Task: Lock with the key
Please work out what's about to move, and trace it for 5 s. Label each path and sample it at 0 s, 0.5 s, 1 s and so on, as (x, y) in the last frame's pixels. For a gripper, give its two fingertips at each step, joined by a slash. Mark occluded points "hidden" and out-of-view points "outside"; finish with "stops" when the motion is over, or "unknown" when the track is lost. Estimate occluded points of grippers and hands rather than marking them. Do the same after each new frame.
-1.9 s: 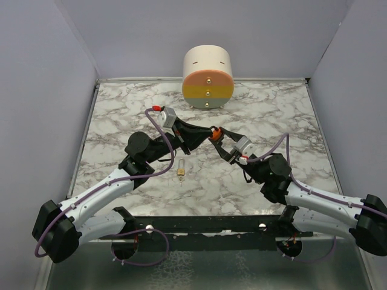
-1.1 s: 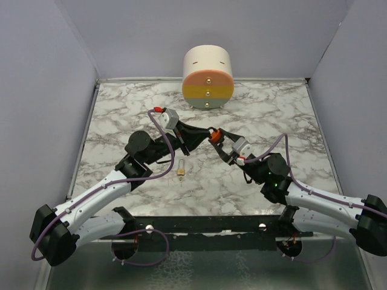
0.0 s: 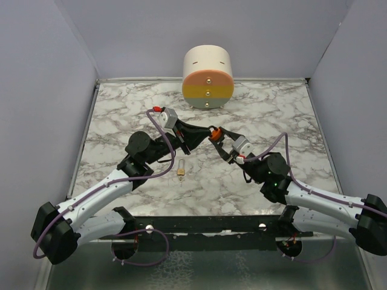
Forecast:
orange padlock: (215, 134) (214, 131) (213, 130) (219, 131) (237, 119) (229, 131) (226, 140) (224, 150) (225, 152) stops
robot's left gripper: (210, 132)/(211, 133) (211, 131)/(211, 132) (215, 136)/(216, 137) (211, 135)/(212, 136) (205, 142)/(205, 143) (199, 132)/(205, 138) (201, 135)/(209, 144) (196, 116)/(205, 127) (207, 128)/(215, 144) (209, 132)/(215, 148) (214, 138)/(216, 146)
robot's right gripper: (211, 134)/(219, 125) (209, 131)/(217, 123) (207, 130)/(215, 122) (210, 137)/(218, 128) (232, 120)/(242, 111) (223, 134)/(232, 126) (220, 135)/(229, 126) (219, 153)/(225, 143) (221, 155)/(227, 145) stops

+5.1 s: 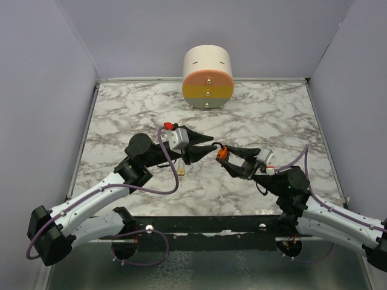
orange padlock: (222, 153) (223, 149) (224, 146) (224, 143) (225, 141) (226, 140) (226, 139) (226, 139) (227, 138) stops
robot's left gripper: (215, 138)/(217, 146) (217, 142)/(218, 145) (220, 140)/(220, 141) (223, 139)/(223, 139) stops
robot's right gripper: (218, 156)/(224, 146) (218, 156)/(224, 146) (218, 152)/(224, 142) (219, 146)/(226, 137) (220, 145)/(228, 136) (220, 143)/(228, 134) (220, 142)/(228, 134) (220, 142)/(229, 134) (220, 140)/(229, 132) stops

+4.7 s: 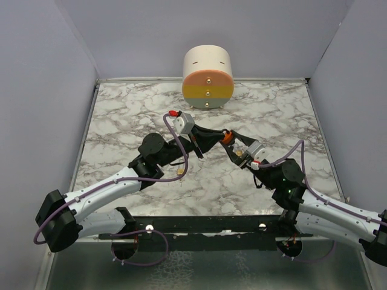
orange padlock: (227, 137) (227, 135) (226, 132) (226, 129) (225, 128) (224, 130) (220, 132) (210, 135) (204, 136) (204, 136) (210, 140)
black-headed keys: (232, 148) hidden hidden hidden hidden (226, 142) (222, 143) (209, 145) (204, 146) (209, 150) (213, 153)
robot's left gripper: (224, 135)/(225, 136) (222, 135)/(223, 135) (223, 131)/(223, 131) (223, 129)/(224, 130) (224, 128)/(225, 128) (221, 128)/(221, 128) (220, 126)/(220, 127) (210, 131)/(211, 132) (205, 131)/(205, 131) (203, 130)/(204, 130) (210, 135)/(211, 136)
robot's right gripper: (220, 139)/(229, 130) (218, 137)/(226, 129) (217, 133)/(226, 124) (217, 131)/(226, 123) (217, 129)/(226, 121) (215, 130)/(224, 122) (208, 140)/(226, 125) (218, 142)/(241, 128) (232, 119)/(250, 111) (222, 142)/(225, 130) (222, 150)/(224, 136)

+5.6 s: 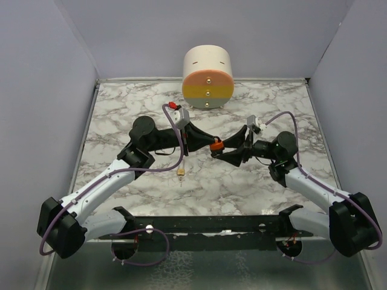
orange padlock: (216, 146) (217, 145) (215, 145) (207, 131) (200, 141) (201, 158) (206, 155) stops
black-headed keys: (215, 155) (217, 156) (215, 156) (210, 167) (216, 157) (224, 152) (220, 154) (214, 149) (215, 151) (215, 154) (215, 154)
robot's left gripper: (215, 138)/(215, 139) (216, 138)/(216, 139) (213, 136)/(213, 137) (204, 124)/(205, 124) (198, 133)/(199, 133) (203, 149)/(203, 150) (205, 147)/(206, 147) (201, 146)/(208, 150) (198, 142)/(207, 147) (187, 128)/(198, 134) (171, 131)/(184, 135)
robot's right gripper: (217, 156)/(218, 145) (214, 152)/(214, 150) (212, 154)/(212, 153) (208, 166)/(208, 165) (214, 154)/(215, 153) (222, 150)/(223, 149) (219, 153)/(220, 152) (212, 147)/(213, 146) (212, 148)/(215, 147) (211, 133)/(217, 131) (203, 132)/(208, 129)

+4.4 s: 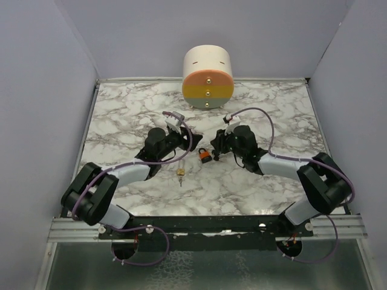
long-shackle brass padlock: (181, 169) (181, 169) (181, 169) (181, 169) hidden hidden hidden hidden (192, 142) (199, 146) (207, 152)
robot's left gripper: (191, 129)/(202, 135) (177, 129)/(189, 134) (148, 130)/(162, 131) (142, 135)/(156, 135) (138, 135)/(152, 134) (138, 135)/(151, 134) (138, 135)/(151, 134) (138, 135)/(151, 134) (140, 132)/(153, 131) (157, 124)/(168, 126) (182, 125)/(190, 133)
robot's right gripper: (211, 142)/(217, 139) (213, 122)/(218, 119) (190, 149)/(195, 146) (180, 170)/(188, 165) (174, 173)/(185, 167) (178, 172)/(189, 168) (179, 171)/(186, 169) (183, 170)/(188, 168) (186, 148)/(191, 145) (224, 133)/(228, 130) (211, 155)/(213, 149)

